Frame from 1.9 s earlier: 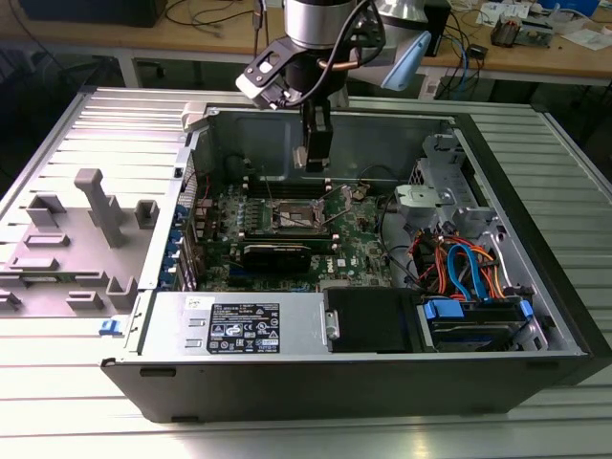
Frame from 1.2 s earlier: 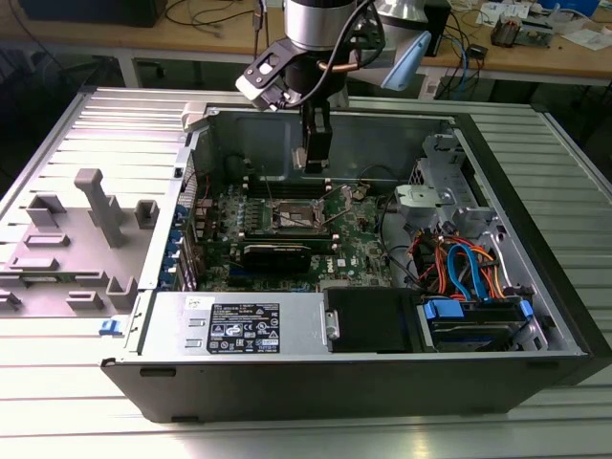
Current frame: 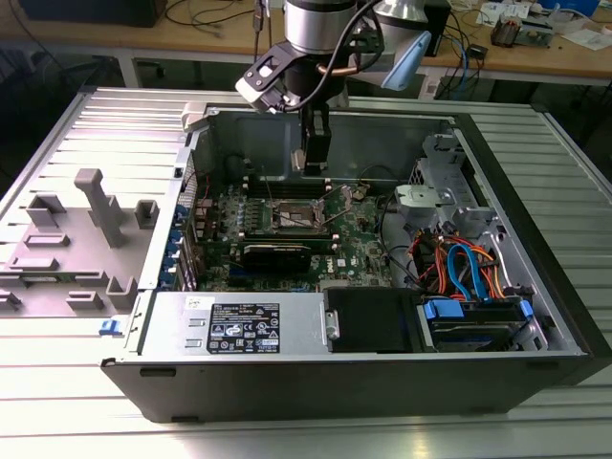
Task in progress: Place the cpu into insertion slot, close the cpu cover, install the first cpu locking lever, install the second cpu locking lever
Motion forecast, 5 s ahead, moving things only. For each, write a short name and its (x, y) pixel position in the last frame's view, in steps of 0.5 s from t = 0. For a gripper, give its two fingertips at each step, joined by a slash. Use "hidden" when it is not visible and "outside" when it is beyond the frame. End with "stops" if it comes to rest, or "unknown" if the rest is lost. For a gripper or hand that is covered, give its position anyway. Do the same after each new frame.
silver CPU chip: (310, 161) (309, 162) (309, 163) (309, 164) (308, 166) (308, 168) (308, 170) (307, 171) (306, 174) (306, 178) (305, 180)
gripper: (311, 172)/(308, 152) (311, 173)/(308, 153) (311, 175)/(308, 155) (311, 176)/(308, 156) (310, 177)/(307, 157) (310, 178)/(307, 158) (309, 180)/(306, 160) (309, 182)/(306, 162) (308, 186)/(306, 166) (307, 188)/(305, 169) (306, 191)/(304, 171)

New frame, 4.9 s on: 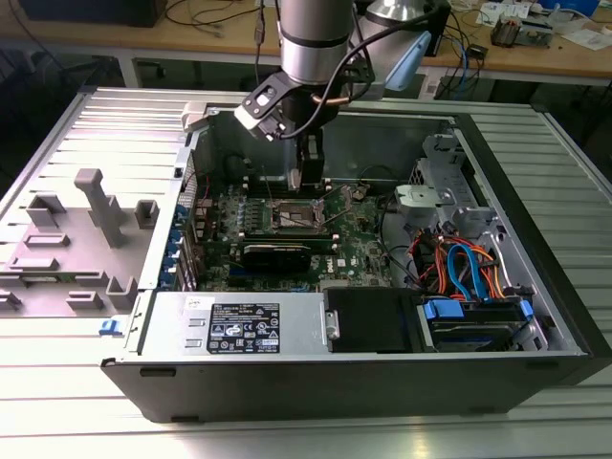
silver CPU chip: (305, 180) (304, 182) (304, 184) (303, 186) (302, 188) (301, 190) (300, 192) (300, 193) stops
gripper: (306, 190)/(304, 171) (306, 193)/(303, 173) (306, 195)/(303, 175) (305, 198)/(303, 178) (305, 200)/(302, 180) (303, 202)/(300, 182) (302, 204)/(300, 184) stops

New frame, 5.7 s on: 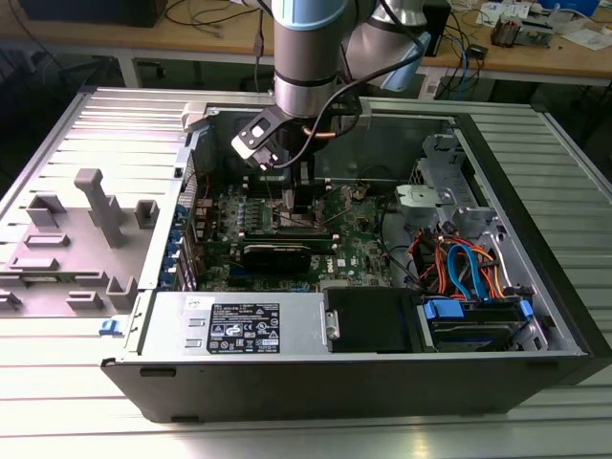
silver CPU chip: (298, 199) (298, 201) (298, 203) (297, 204) (297, 205) (296, 206) stops
gripper: (300, 210)/(298, 191) (300, 213)/(298, 193) (300, 213)/(298, 193) (298, 216)/(297, 197) (298, 217)/(296, 197) (297, 218)/(296, 199) stops

